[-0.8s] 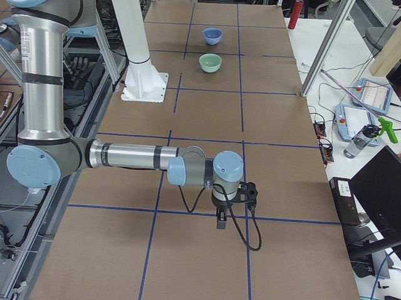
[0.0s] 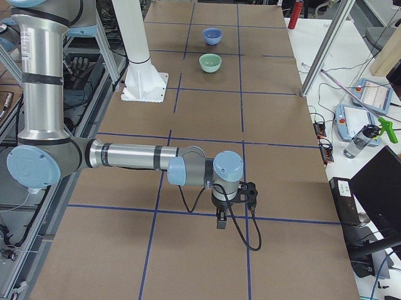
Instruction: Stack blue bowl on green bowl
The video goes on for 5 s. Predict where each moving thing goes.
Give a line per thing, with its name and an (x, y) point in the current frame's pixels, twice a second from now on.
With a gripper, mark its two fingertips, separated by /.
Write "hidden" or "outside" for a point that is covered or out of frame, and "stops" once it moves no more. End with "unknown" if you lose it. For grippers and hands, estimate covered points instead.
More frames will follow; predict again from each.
blue bowl: (212, 36) (212, 36) (212, 36) (213, 35) (215, 35) (216, 34) (216, 40) (215, 47) (215, 53) (214, 57) (213, 58)
left gripper: outside outside outside (217, 30)/(217, 27) (217, 29)/(217, 27) (217, 28)/(217, 27) (215, 34)/(215, 33) (213, 40)/(213, 39) (212, 47)/(212, 45) (212, 51)/(211, 50) (211, 52)/(210, 50)

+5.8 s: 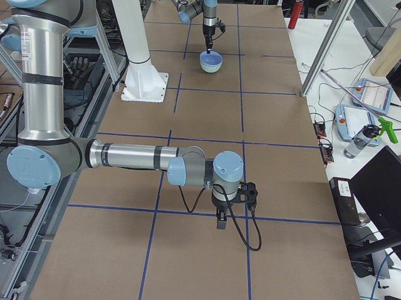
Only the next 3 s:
left gripper: (209, 54)/(208, 52) (212, 39)/(211, 37) (215, 24)/(214, 23) (218, 10)/(218, 8) outside outside outside

